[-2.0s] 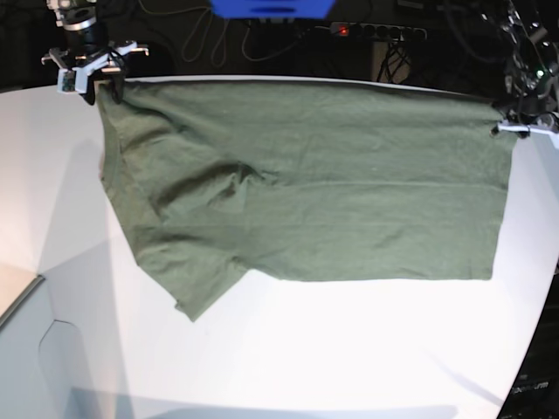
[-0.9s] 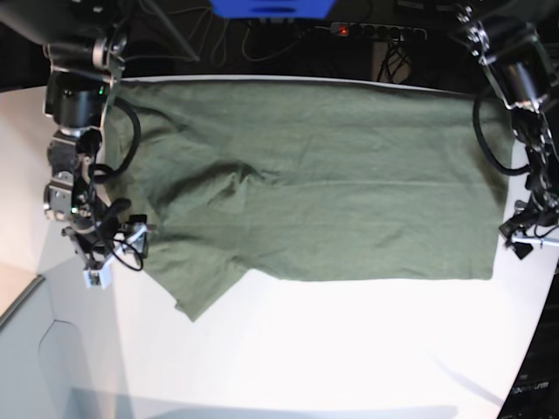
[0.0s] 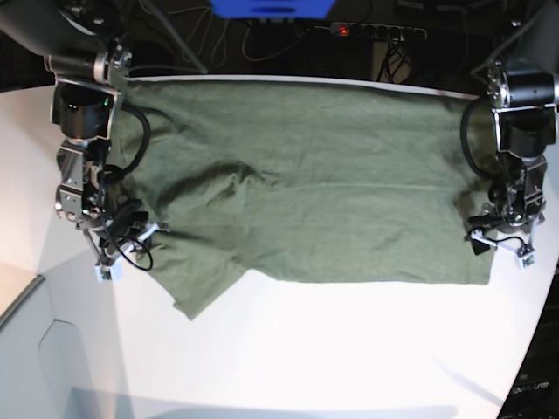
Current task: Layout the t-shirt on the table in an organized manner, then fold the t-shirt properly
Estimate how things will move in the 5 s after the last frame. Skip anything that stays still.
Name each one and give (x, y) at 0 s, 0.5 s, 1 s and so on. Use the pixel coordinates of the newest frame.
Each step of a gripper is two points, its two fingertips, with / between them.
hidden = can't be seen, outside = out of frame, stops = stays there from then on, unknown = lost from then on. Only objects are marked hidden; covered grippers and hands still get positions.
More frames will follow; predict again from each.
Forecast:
green t-shirt: (297, 186) (297, 186) (299, 182) (300, 166) (296, 155) stops
robot's left gripper: (513, 226)/(481, 241) (484, 237)/(483, 238) (492, 235)/(491, 236) (503, 214)/(502, 215) (494, 185)/(493, 186) (505, 185)/(485, 192) (517, 218)/(498, 226) (517, 221)/(499, 231) (500, 226)/(482, 235) (507, 223)/(489, 233) (499, 226)/(496, 227)
robot's right gripper: (149, 245)/(140, 245) (146, 242)/(144, 242) (144, 243)/(142, 243) (135, 210)/(133, 210) (139, 170)/(137, 170) (137, 168)/(113, 170) (140, 212)/(115, 214) (152, 243)/(127, 245) (156, 245)/(131, 247) (155, 255)/(130, 257) (184, 250)/(157, 254)

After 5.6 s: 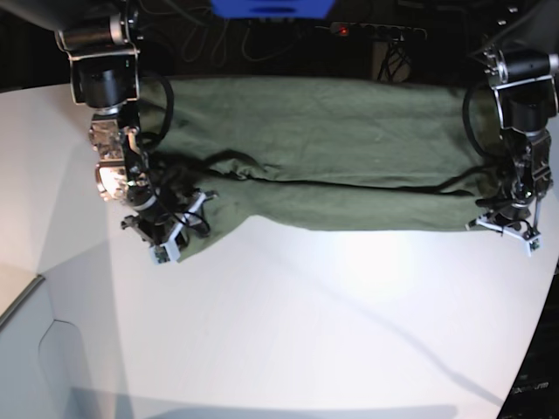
green t-shirt: (299, 155) (301, 166) (306, 192) (306, 211) (309, 197) (299, 187) stops
robot's left gripper: (498, 224)/(497, 224) (500, 236)/(499, 237) (509, 285)/(508, 286) (499, 295)/(498, 295) (513, 257)/(512, 258) (510, 218)/(509, 219) (505, 199)/(504, 199) (510, 184)/(493, 192) (536, 187)/(517, 199) (533, 170)/(504, 189) (517, 164)/(488, 182)
robot's right gripper: (205, 230)/(185, 236) (180, 273)/(178, 273) (172, 321)/(170, 322) (168, 295)/(166, 295) (165, 250)/(163, 250) (171, 208)/(168, 209) (172, 186)/(170, 186) (172, 176)/(143, 185) (177, 199)/(145, 205) (179, 171)/(151, 175) (180, 175)/(151, 179)

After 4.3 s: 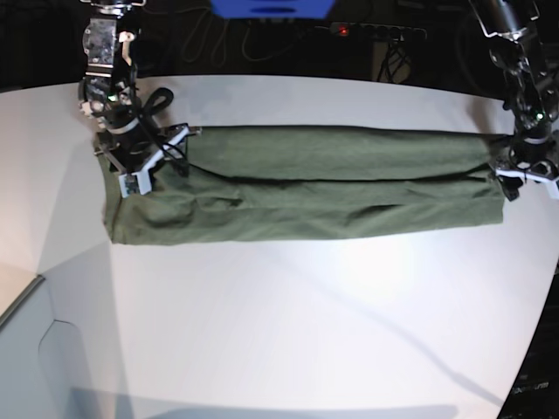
green t-shirt: (297, 183) (297, 183) (297, 183) (300, 186) (279, 189) (254, 188) (246, 187) stops
robot's left gripper: (535, 181)/(512, 195) (528, 166)/(499, 185) (507, 173)/(481, 187) (499, 187)/(496, 189) (482, 232)/(478, 233) (302, 207)/(298, 205) (258, 189)/(254, 186) (248, 207)/(244, 204) (256, 195)/(236, 184) (256, 213)/(220, 196) (380, 223)/(346, 219)
robot's right gripper: (183, 175)/(154, 179) (180, 175)/(151, 179) (180, 175)/(151, 179) (180, 175)/(151, 179) (180, 174)/(151, 178) (181, 173)/(152, 177) (181, 173)/(152, 177) (175, 191)/(145, 195) (136, 215)/(106, 215) (139, 193)/(111, 191) (128, 189)/(101, 185)

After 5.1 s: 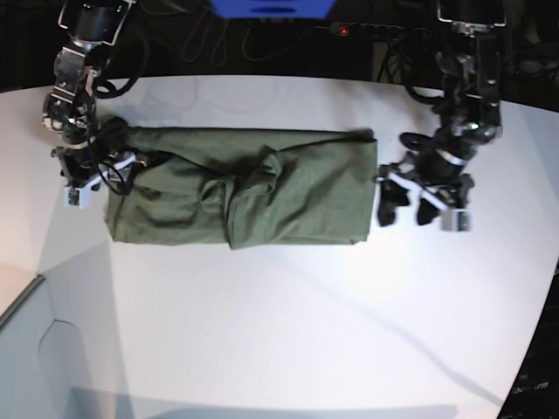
green t-shirt: (242, 187) (242, 187) (251, 190) (283, 191) (304, 199) (310, 199) (314, 197) (325, 194) stops
robot's left gripper: (415, 221)/(382, 221) (447, 198)/(417, 203) (446, 193)/(416, 199) (417, 193)/(387, 197) (395, 196)/(364, 197) (397, 196)/(366, 197) (412, 203)/(379, 200) (462, 168)/(429, 166) (465, 167)/(433, 165) (465, 168)/(433, 167) (467, 179)/(434, 177)
robot's right gripper: (128, 190)/(102, 186) (130, 190)/(128, 190) (144, 215)/(141, 215) (240, 230)/(236, 231) (332, 230)/(329, 233) (368, 216)/(365, 219) (366, 221)/(364, 224) (392, 201)/(390, 203) (389, 198)/(376, 215) (326, 247)/(297, 264) (346, 161)/(322, 181)

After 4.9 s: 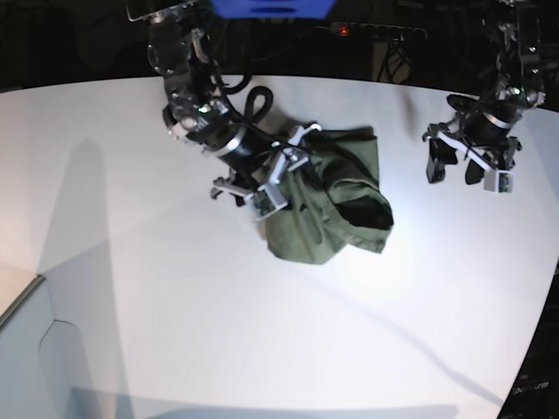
green t-shirt: (322, 193) (324, 192) (324, 192) (324, 192) (324, 192) (324, 192) (327, 192) (328, 189) (328, 189) (310, 191) (307, 192)
robot's left gripper: (467, 179)/(434, 178) (460, 187)/(425, 183) (370, 183)/(334, 175) (440, 174)/(407, 173) (391, 159)/(356, 153) (382, 168)/(348, 163) (429, 162)/(397, 166) (433, 138)/(398, 140) (435, 148)/(400, 148) stops
robot's right gripper: (319, 188)/(292, 204) (323, 189)/(297, 209) (287, 203)/(259, 219) (281, 201)/(254, 216) (281, 198)/(254, 214) (279, 199)/(252, 214) (275, 197)/(249, 213) (281, 199)/(254, 214) (298, 213)/(269, 229) (264, 210)/(236, 221) (263, 227)/(233, 240)

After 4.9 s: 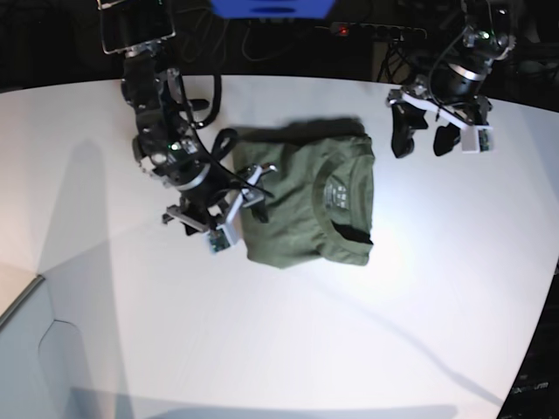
green t-shirt: (307, 192) (307, 192) (307, 192) (307, 190) (307, 187) (307, 187) (307, 186) (307, 185) (307, 186) (316, 187) (321, 184)
robot's left gripper: (435, 151)/(400, 152) (387, 147)/(354, 150) (376, 150)/(346, 153) (357, 138)/(354, 138) (356, 132)/(353, 132) (371, 128)/(347, 130) (409, 237)/(386, 243) (392, 247)/(371, 254) (367, 238)/(357, 240) (386, 237)/(384, 238) (385, 215)/(383, 216)
robot's right gripper: (263, 220)/(233, 232) (265, 224)/(234, 237) (264, 219)/(234, 232) (264, 218)/(234, 231) (266, 217)/(236, 230) (266, 207)/(237, 220) (274, 161)/(245, 174) (274, 157)/(246, 170) (274, 161)/(246, 173) (274, 160)/(246, 173) (275, 216)/(244, 230)

